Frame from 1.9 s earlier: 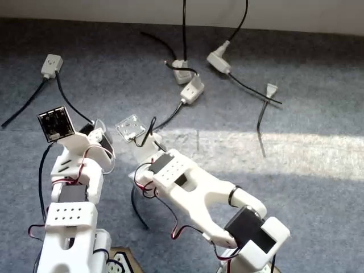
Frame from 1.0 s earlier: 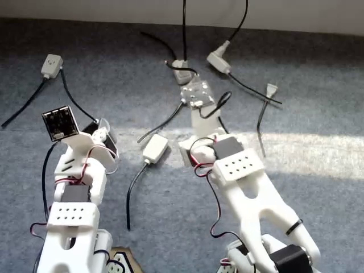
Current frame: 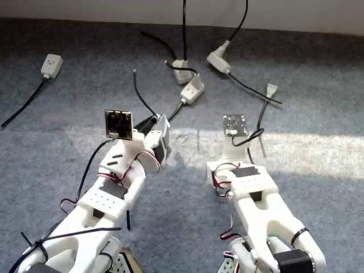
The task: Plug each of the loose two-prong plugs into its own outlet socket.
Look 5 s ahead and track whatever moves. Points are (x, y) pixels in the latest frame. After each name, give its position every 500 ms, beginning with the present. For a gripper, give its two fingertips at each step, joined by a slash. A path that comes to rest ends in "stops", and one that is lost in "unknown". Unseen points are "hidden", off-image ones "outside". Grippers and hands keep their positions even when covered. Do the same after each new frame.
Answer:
white plug with black cord: (162, 123) (156, 126) (147, 126) (137, 124) (111, 123) (91, 122) (92, 121) (92, 121) stops
white outlet socket with black cord: (155, 149) (155, 149) (155, 149) (155, 149) (155, 149) (154, 150) (150, 147) (149, 144) (152, 143) (158, 140) (164, 136)
left gripper: (156, 117)/(163, 115) (151, 120)/(158, 118) (141, 120)/(149, 118) (131, 118)/(139, 116) (104, 118)/(111, 114) (83, 119)/(89, 114) (84, 119)/(89, 113) (84, 118)/(90, 113) (84, 118)/(90, 113) (86, 118)/(92, 113) (88, 118)/(93, 113)
right gripper: (224, 160)/(238, 158) (224, 160)/(238, 158) (216, 162)/(230, 159) (206, 165)/(220, 160) (183, 168)/(195, 161) (157, 163)/(168, 154) (149, 154)/(160, 146) (150, 148)/(162, 140) (153, 143)/(166, 136) (158, 142)/(172, 135) (163, 140)/(178, 134)

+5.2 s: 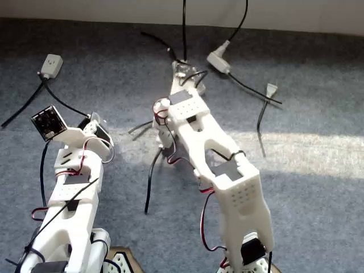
white plug with black cord: (96, 121) (96, 121) (96, 121) (113, 115) (162, 109) (205, 114) (223, 120) (223, 114) (220, 113) stops
white outlet socket with black cord: (166, 135) (186, 133) (207, 131) (215, 130) stops
left gripper: (88, 118)/(94, 113) (88, 118)/(94, 113) (88, 118)/(94, 113) (106, 111)/(112, 107) (156, 104)/(164, 102) (200, 108)/(208, 107) (219, 113)/(227, 112) (218, 107)/(227, 107) (215, 106)/(224, 105) stops
right gripper: (166, 140)/(180, 133) (185, 134)/(200, 130) (204, 129)/(220, 126) (225, 114)/(242, 115) (254, 137)/(270, 139) (267, 155)/(282, 158) stops

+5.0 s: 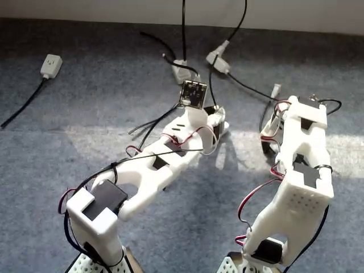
white plug with black cord: (218, 115) (219, 116) (220, 117) (220, 118) (219, 118) (216, 117) (212, 114) (216, 114) (215, 132) (185, 165) (171, 161)
white outlet socket with black cord: (215, 130) (215, 130) (215, 130) (215, 130) (215, 130) (215, 130) (215, 130) (215, 130) (215, 130) (215, 130) (205, 122)
left gripper: (214, 108)/(222, 107) (215, 109)/(223, 108) (215, 110)/(224, 110) (215, 112)/(224, 111) (214, 113)/(224, 112) (212, 113)/(221, 112) (208, 110)/(217, 109) (212, 109)/(221, 109) (211, 127)/(221, 127) (182, 164)/(202, 165) (160, 167)/(181, 167)
right gripper: (267, 154)/(282, 157) (267, 154)/(282, 157) (267, 154)/(282, 157) (267, 154)/(282, 157) (267, 154)/(282, 157) (267, 154)/(282, 157) (267, 154)/(282, 157) (266, 154)/(281, 157) (264, 161)/(279, 164) (262, 171)/(277, 173) (262, 171)/(277, 173)

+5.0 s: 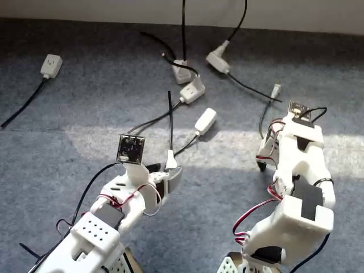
white plug with black cord: (171, 161) (171, 161) (159, 158) (159, 159) (157, 163) (157, 163) (155, 165) hidden hidden (149, 132) (100, 149)
white outlet socket with black cord: (205, 122) (205, 122) (198, 121) (199, 124) stops
left gripper: (160, 167)/(181, 167) (159, 149)/(181, 150) (155, 155)/(165, 156) (155, 156)/(164, 157) (153, 159)/(162, 160) (153, 159)/(162, 160) (151, 160)/(160, 161) (158, 148)/(166, 149) (161, 129)/(170, 130) (146, 124)/(154, 124) (95, 141)/(106, 138)

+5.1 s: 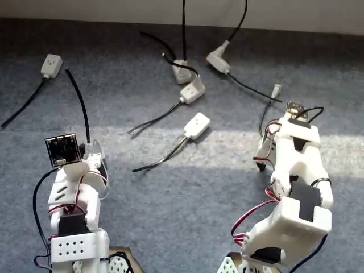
white plug with black cord: (89, 153) (98, 162) stops
white outlet socket with black cord: (197, 126) (197, 126) (191, 119) (182, 109) hidden hidden hidden (186, 139) hidden hidden hidden
left gripper: (83, 145)/(96, 140) (85, 152)/(121, 146) (85, 152)/(121, 146) (85, 152)/(121, 146) (85, 152)/(121, 146) (85, 152)/(121, 146) (91, 155)/(126, 150) stops
right gripper: (262, 171)/(277, 173) (221, 143)/(240, 141) (189, 127)/(209, 121) (179, 115)/(199, 108) (182, 117)/(200, 110) (198, 112)/(215, 108) (190, 135)/(206, 130) (175, 147)/(192, 140) (177, 153)/(195, 146) (176, 148)/(193, 142) (168, 139)/(185, 132)

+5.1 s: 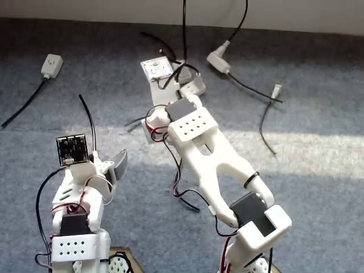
white outlet socket with black cord: hidden hidden (184, 138) hidden (193, 138) (199, 137) stops
left gripper: (91, 155)/(126, 150) (91, 155)/(126, 150) (91, 155)/(126, 150) (91, 155)/(126, 150) (91, 155)/(126, 150) (91, 156)/(126, 150) (92, 156)/(126, 151) (77, 158)/(105, 153) (72, 160)/(94, 156) (76, 159)/(105, 158) (77, 158)/(104, 155)
right gripper: (166, 137)/(184, 130) (170, 142)/(188, 134) (176, 140)/(194, 133) (168, 142)/(185, 134) (189, 140)/(206, 134) (205, 133)/(223, 129) (212, 121)/(229, 117) (236, 143)/(253, 143) (234, 160)/(251, 159) (234, 163)/(251, 163) (234, 164)/(251, 163)

